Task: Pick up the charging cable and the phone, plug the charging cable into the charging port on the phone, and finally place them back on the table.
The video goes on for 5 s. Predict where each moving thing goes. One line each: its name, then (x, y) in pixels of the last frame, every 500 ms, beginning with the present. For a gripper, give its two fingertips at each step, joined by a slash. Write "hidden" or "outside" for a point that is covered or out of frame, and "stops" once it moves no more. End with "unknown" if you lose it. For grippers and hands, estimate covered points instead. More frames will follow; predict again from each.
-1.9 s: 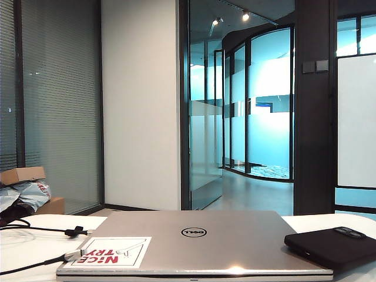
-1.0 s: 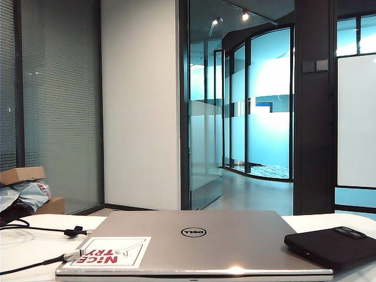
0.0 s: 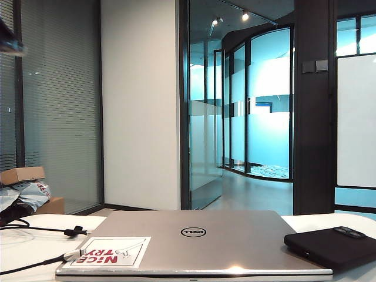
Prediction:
black charging cable with silver plug: (48, 261) (48, 261) (48, 261) (48, 261) (48, 261) (48, 261) (48, 261) (48, 261) (49, 260) (48, 254) (48, 210)
robot's left gripper: (20, 48)/(23, 47) (54, 113)/(56, 113) (36, 156)/(51, 184) (35, 174)/(39, 212) (45, 204)/(47, 245) (48, 221)/(49, 266) (51, 231)/(53, 276) (53, 231)/(55, 276) (54, 241)/(56, 271) (54, 254)/(55, 258) (68, 208)/(69, 209)

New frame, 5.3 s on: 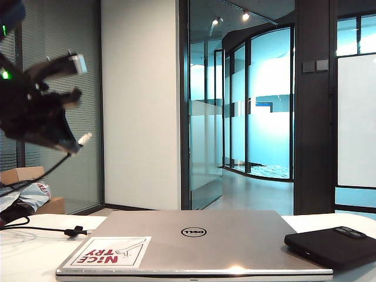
black charging cable with silver plug: (48, 172) (59, 143) (69, 137) (75, 142) stops
black phone: (334, 247) (334, 247) (334, 247) (334, 247) (334, 247) (334, 247) (334, 247) (333, 247) (331, 241) (329, 228) (344, 233)
robot's left gripper: (74, 154)/(77, 154) (75, 99)/(78, 99) (130, 83)/(133, 82) (133, 83)/(136, 81) stops
robot's right gripper: outside (356, 23)/(356, 24) outside outside (366, 166)/outside (348, 190)/outside (341, 223)/outside (333, 221)/(368, 277) (342, 238)/(366, 274) (349, 231)/(353, 236) (365, 179)/(370, 182)

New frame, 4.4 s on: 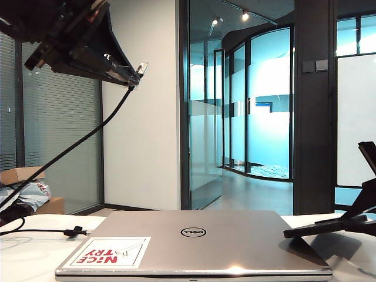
black charging cable with silver plug: (75, 145) (75, 145) (75, 145) (75, 145) (75, 145) (78, 154) (88, 176) (102, 201) (112, 218) (118, 220) (119, 220)
black phone: (326, 227) (341, 232) (355, 237) (370, 241) (370, 246) (365, 241) (338, 215) (268, 141) (229, 123) (214, 121) (211, 118)
robot's left gripper: (133, 83)/(136, 81) (133, 82)/(136, 81) (133, 82)/(136, 80) (134, 81)/(136, 80) (134, 81)/(136, 80) (133, 82)/(136, 80) (143, 117)/(146, 115) (159, 135)/(163, 131) (179, 150)/(184, 146) (184, 145)/(189, 141) (184, 145)/(188, 141)
robot's right gripper: (351, 234)/(354, 239) (357, 191)/(362, 195) outside outside outside outside (365, 242)/(370, 244) (252, 129)/(254, 132) (219, 121)/(220, 125) (203, 121)/(204, 125) (202, 122)/(203, 126)

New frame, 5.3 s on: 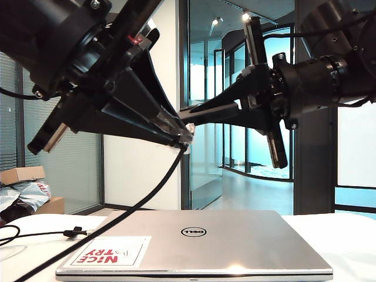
black phone: (207, 114) (204, 115) (202, 115) (201, 114) (200, 115) (200, 113) (199, 109) (199, 110) (199, 111) (199, 109) (200, 107)
robot's right gripper: (193, 115)/(194, 119) (191, 116)/(192, 120) (187, 116)/(188, 120) (184, 113)/(186, 118) (186, 117)/(187, 121) (184, 112)/(185, 116) (183, 107)/(184, 112) (183, 112)/(184, 116) (183, 113)/(184, 117) (182, 109)/(184, 114) (186, 109)/(187, 113)

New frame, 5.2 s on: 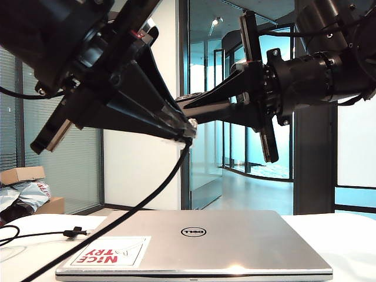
black charging cable with silver plug: (124, 217) (126, 218) (132, 219) (132, 219) (132, 219) (132, 219) (128, 220) (130, 219) (131, 217) (122, 211) (122, 211)
black phone: (201, 107) (201, 106) (201, 105) (200, 99) (200, 99) (199, 99) (199, 103) (200, 105) (202, 106) (207, 105) (209, 102)
robot's right gripper: (186, 109)/(187, 113) (185, 107)/(186, 112) (185, 107)/(186, 111) (183, 98)/(184, 103) (183, 100)/(184, 104) (180, 99)/(181, 103) (181, 105)/(182, 109) (182, 107)/(183, 111) (183, 108)/(184, 112) (188, 104)/(189, 108) (196, 103)/(197, 107)

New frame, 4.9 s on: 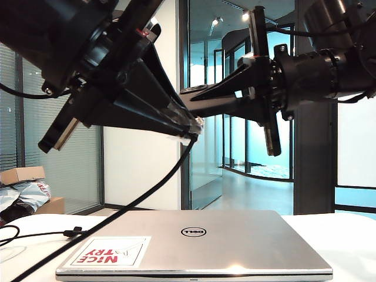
black phone: (209, 100) (212, 108) (213, 102) (211, 102) (211, 102) (211, 104) (208, 103) (208, 103) (211, 103) stops
robot's right gripper: (193, 101)/(193, 105) (196, 109)/(197, 113) (200, 101)/(201, 105) (196, 103)/(197, 107) (196, 103)/(197, 107) (196, 106)/(197, 110) (192, 105)/(193, 109) (192, 105)/(193, 109) (196, 104)/(197, 108) stops

